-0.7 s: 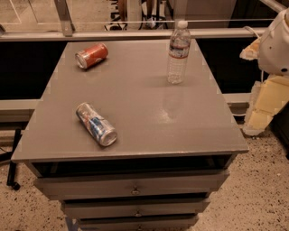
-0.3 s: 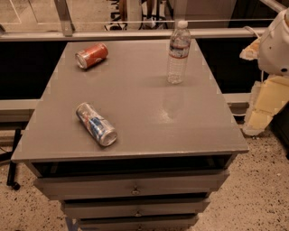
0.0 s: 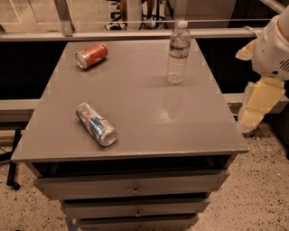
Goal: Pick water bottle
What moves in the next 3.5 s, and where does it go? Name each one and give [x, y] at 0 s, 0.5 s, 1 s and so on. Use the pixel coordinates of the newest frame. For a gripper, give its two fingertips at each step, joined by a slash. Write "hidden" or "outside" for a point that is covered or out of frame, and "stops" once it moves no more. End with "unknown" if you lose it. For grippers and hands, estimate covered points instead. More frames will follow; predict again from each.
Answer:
clear plastic water bottle: [179, 54] [179, 54] [179, 54] [179, 54] [179, 54] [178, 50] [178, 46] [178, 43]
robot gripper: [244, 129]/[238, 55] [219, 109]/[227, 49] [201, 92]/[219, 44] [187, 79]/[209, 42] [173, 70]/[192, 41] [172, 62]/[187, 39] [171, 54]/[182, 36] [170, 49]/[178, 35]

